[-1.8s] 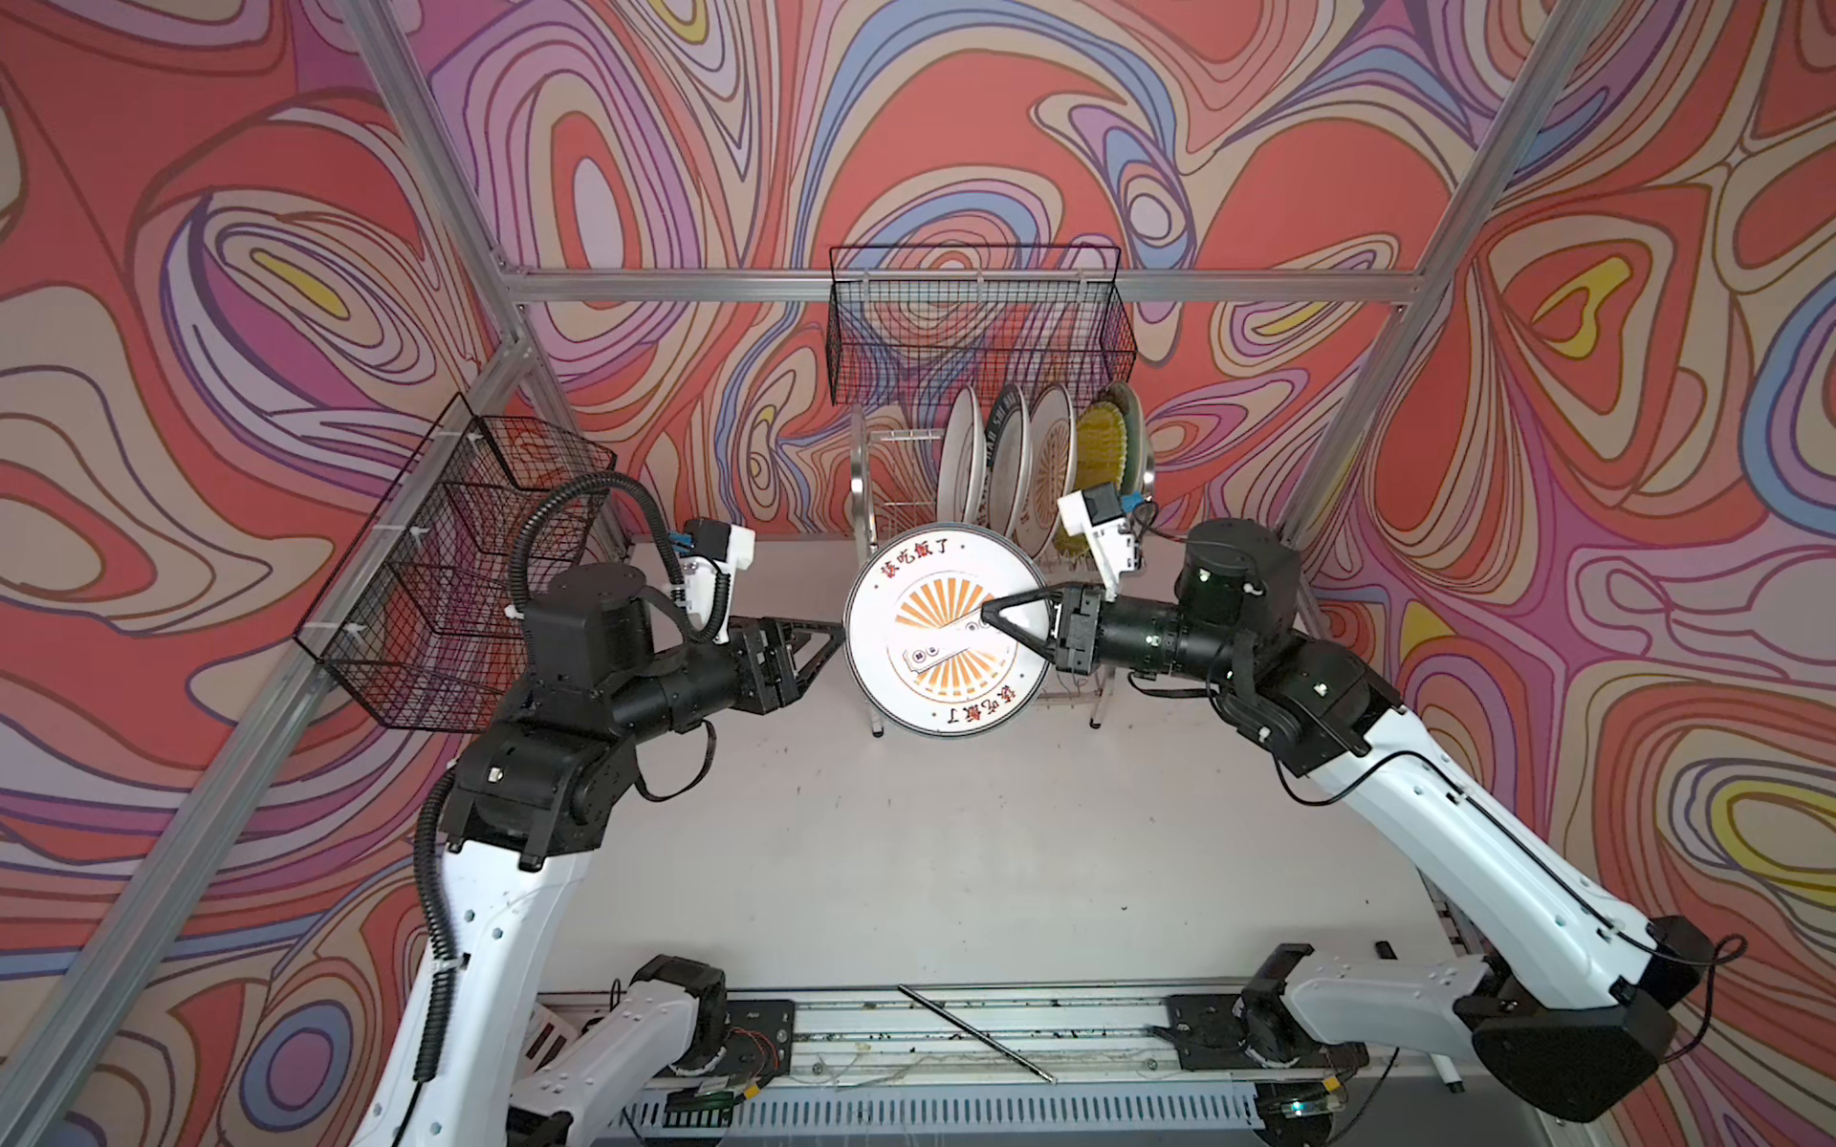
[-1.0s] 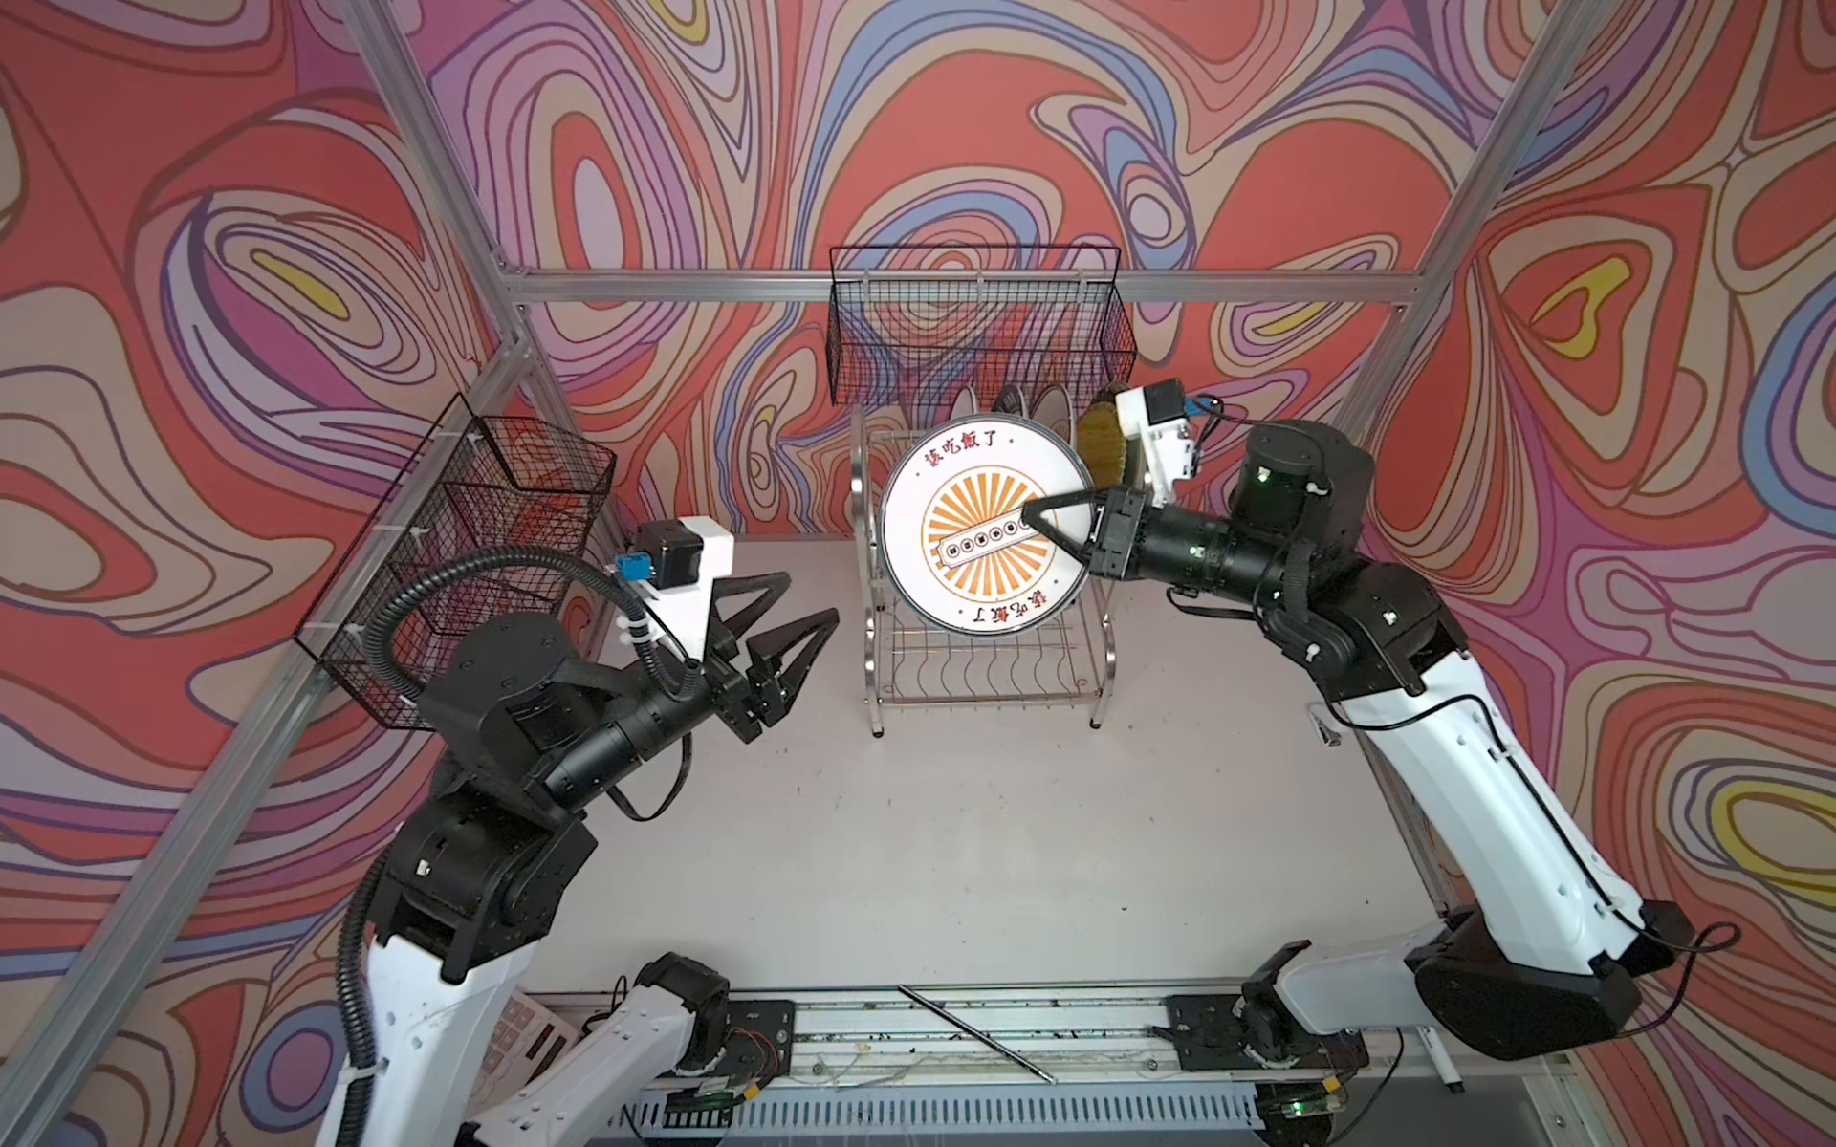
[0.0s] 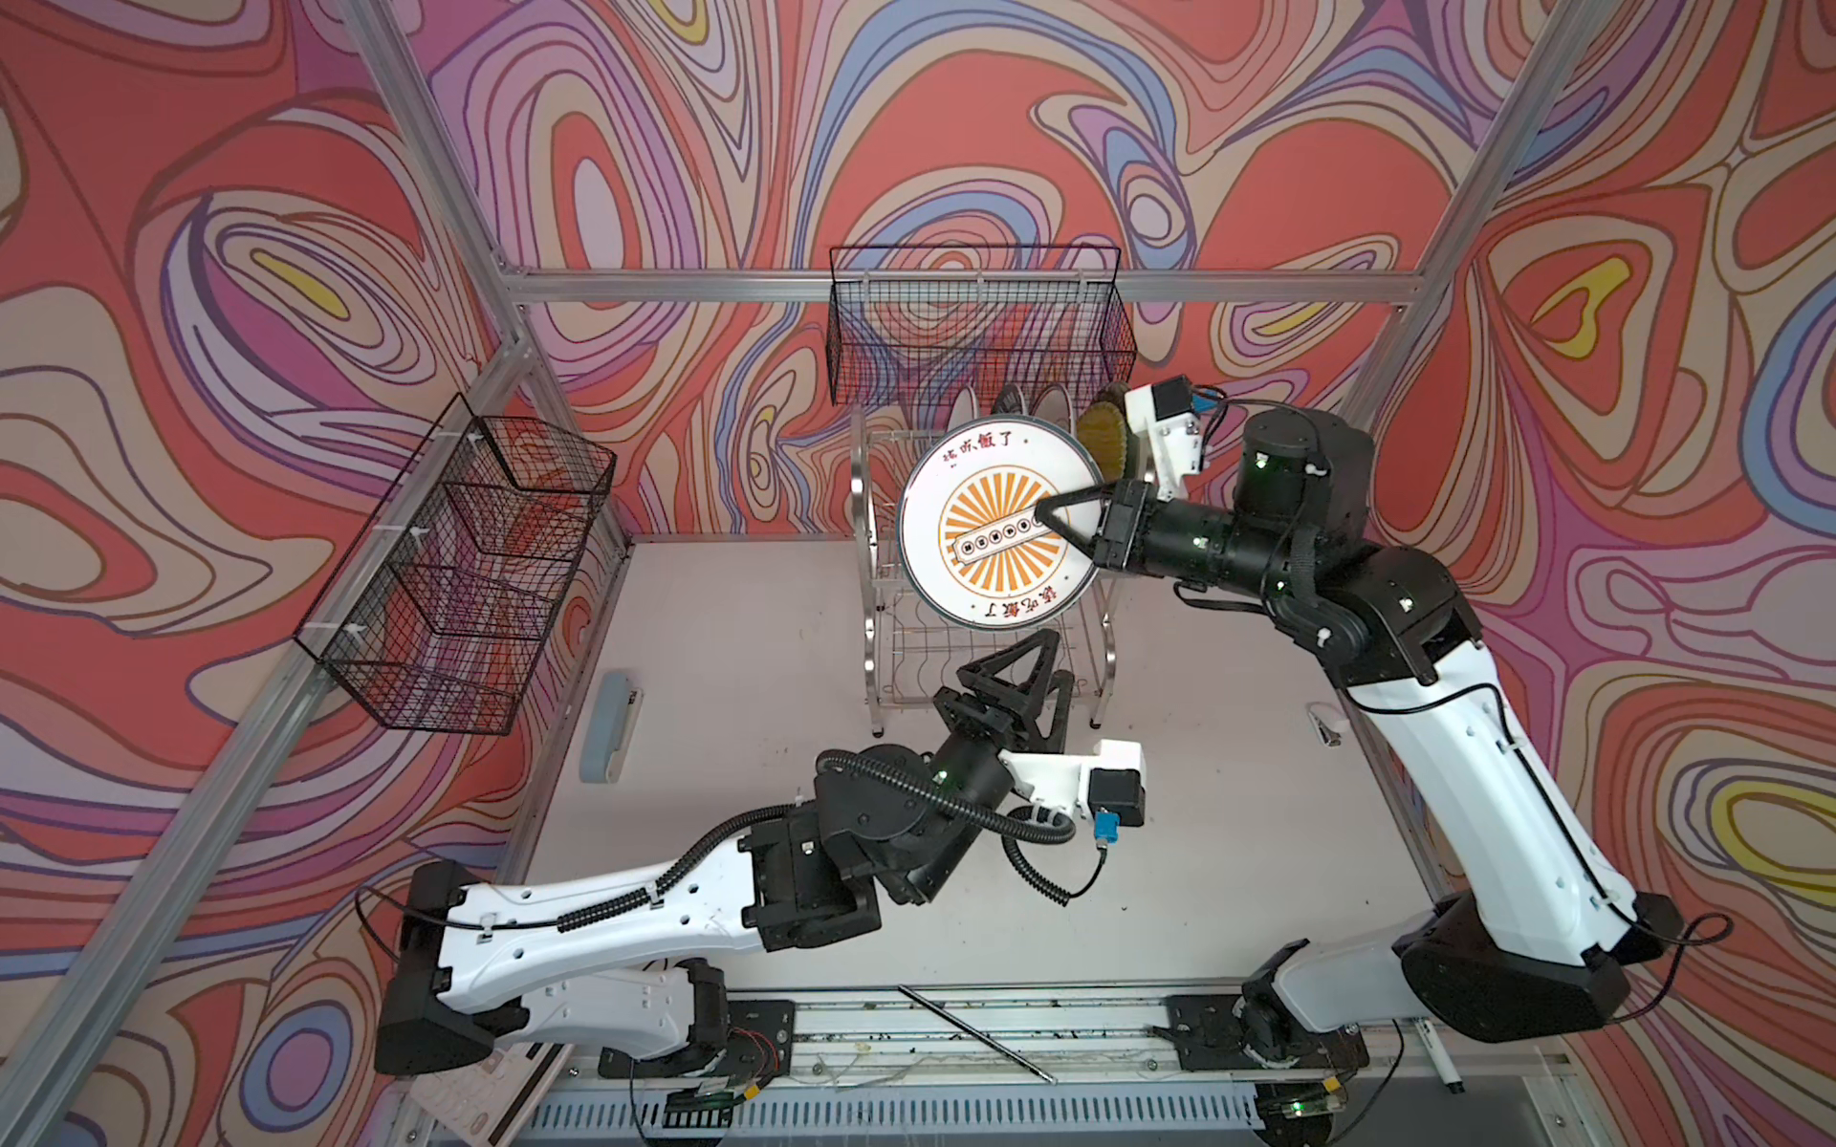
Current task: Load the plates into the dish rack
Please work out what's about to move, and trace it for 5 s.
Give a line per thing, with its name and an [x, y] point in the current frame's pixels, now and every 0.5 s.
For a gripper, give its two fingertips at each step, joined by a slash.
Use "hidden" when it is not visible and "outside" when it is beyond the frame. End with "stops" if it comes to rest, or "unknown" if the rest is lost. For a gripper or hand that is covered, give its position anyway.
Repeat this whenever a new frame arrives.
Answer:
white plate with orange sunburst: [1001, 525] [999, 539] [1007, 538] [1004, 554] [996, 560] [993, 560] [938, 538] [875, 497] [883, 473] [894, 458] [900, 458]
robot's left gripper: [1057, 634]/[1070, 672] [1035, 614]/[1049, 648] [1028, 609]/[1042, 642] [1020, 593]/[1032, 617] [1028, 598]/[1029, 602] [1027, 599]/[1028, 604] [955, 554]/[960, 560] [878, 497]/[886, 503] [884, 482]/[892, 487] [885, 461]/[893, 464] [905, 445]/[913, 447]
robot's right gripper: [1041, 507]/[1043, 508] [1037, 521]/[1039, 522] [1046, 520]/[1048, 521] [1045, 538]/[1046, 539] [1038, 545]/[1040, 546] [1034, 545]/[1038, 548] [1043, 525]/[1052, 533] [1071, 525]/[1080, 531] [1050, 633]/[1063, 637] [1029, 688]/[1041, 688] [1005, 724]/[1017, 720]

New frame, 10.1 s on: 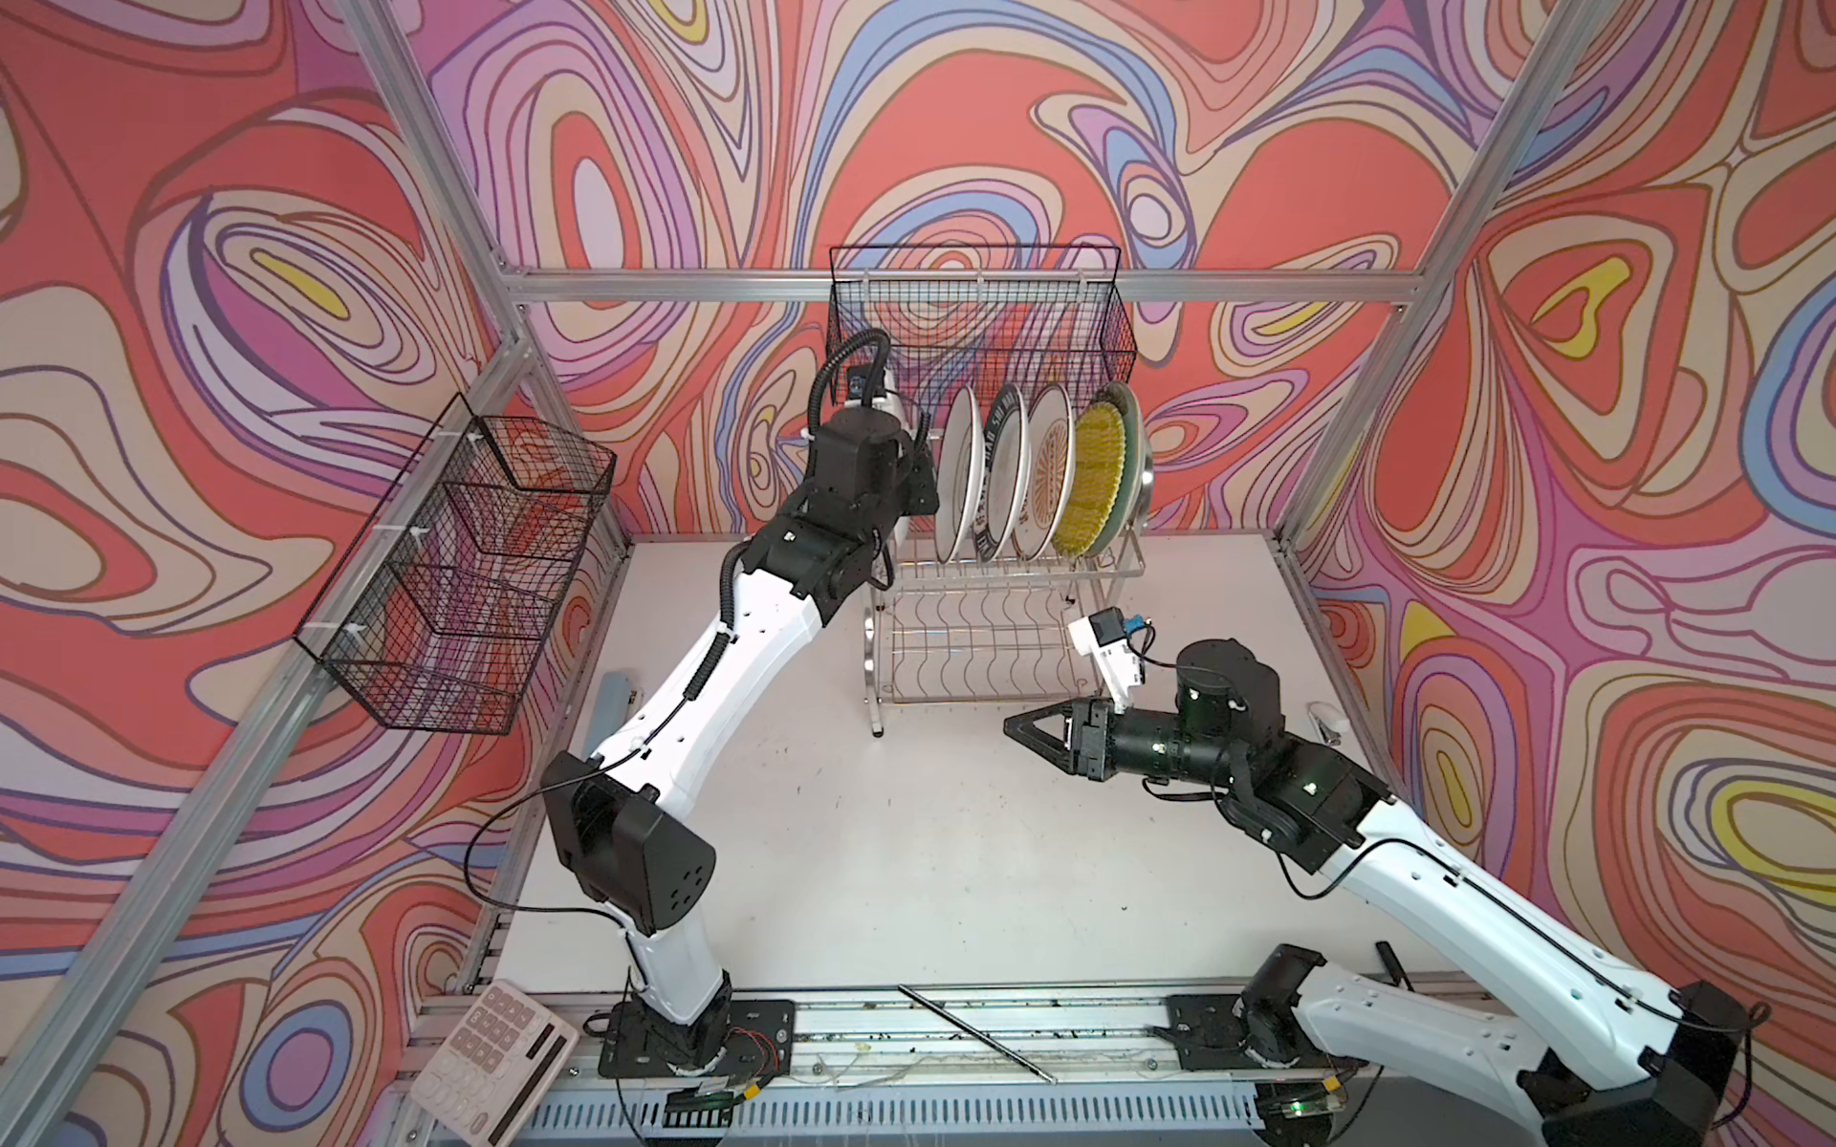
robot's left gripper: [905, 448]/[911, 448] [896, 460]/[913, 459] [898, 462]/[912, 461] [891, 472]/[912, 471] [884, 472]/[915, 470] [882, 466]/[918, 465] [892, 460]/[933, 461] [880, 450]/[925, 452] [810, 476]/[864, 481] [736, 506]/[797, 509] [717, 528]/[778, 526]
robot's right gripper: [1005, 725]/[1017, 723] [1006, 725]/[1017, 723] [1006, 725]/[1017, 723] [1008, 725]/[1019, 722] [1012, 725]/[1022, 722] [1013, 725]/[1023, 721] [1013, 724]/[1023, 721] [1013, 723]/[1023, 720] [1055, 706]/[1074, 706] [1144, 701]/[1180, 710] [1200, 685]/[1244, 699]

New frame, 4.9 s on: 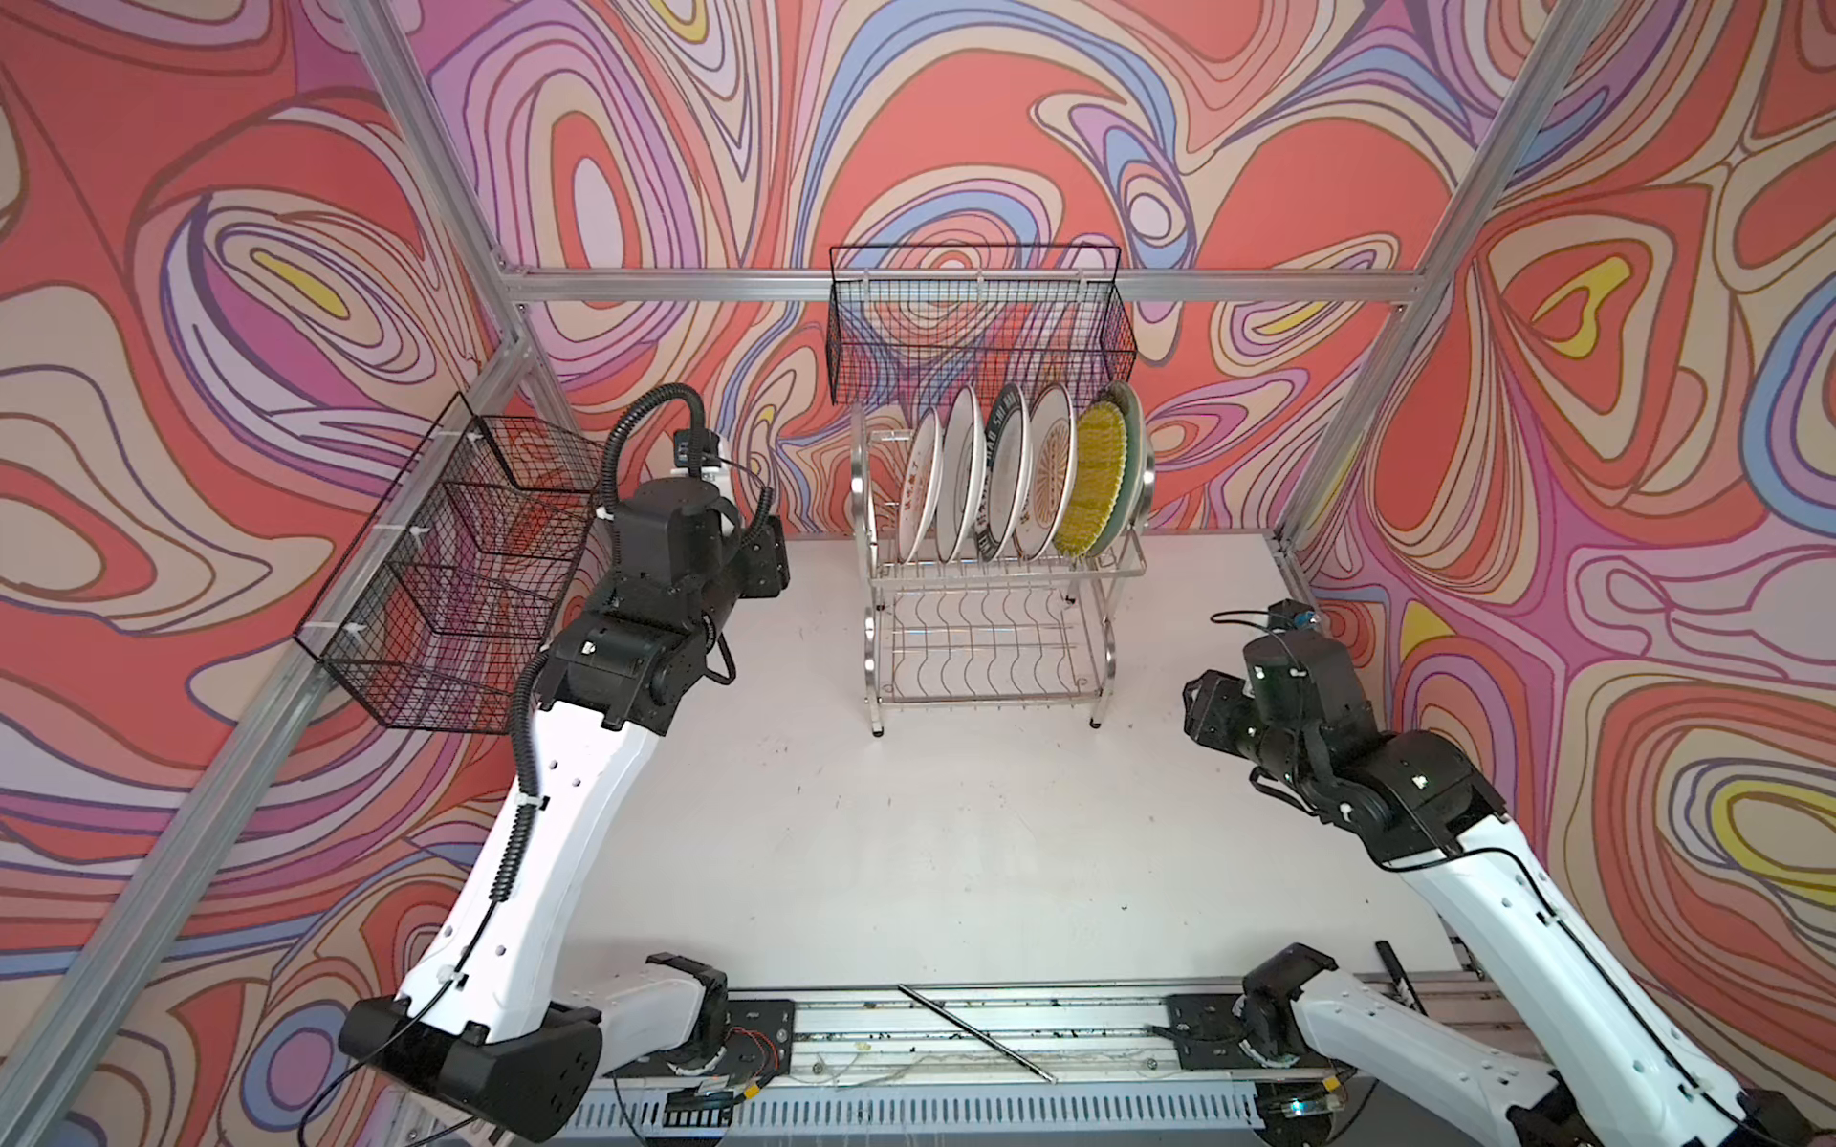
robot's left gripper: [717, 523]/[778, 521] [702, 541]/[765, 536] [689, 567]/[769, 557] [671, 611]/[749, 604] [692, 669]/[762, 664] [703, 705]/[769, 701] stops
robot's right gripper: [1188, 689]/[1230, 702] [1246, 653]/[1286, 675] [1273, 636]/[1342, 675] [1283, 627]/[1352, 666] [1287, 654]/[1353, 693] [1287, 663]/[1352, 700] [1245, 674]/[1305, 698] [1223, 677]/[1275, 696] [1173, 654]/[1232, 661] [1158, 662]/[1220, 667] [1160, 662]/[1222, 667]

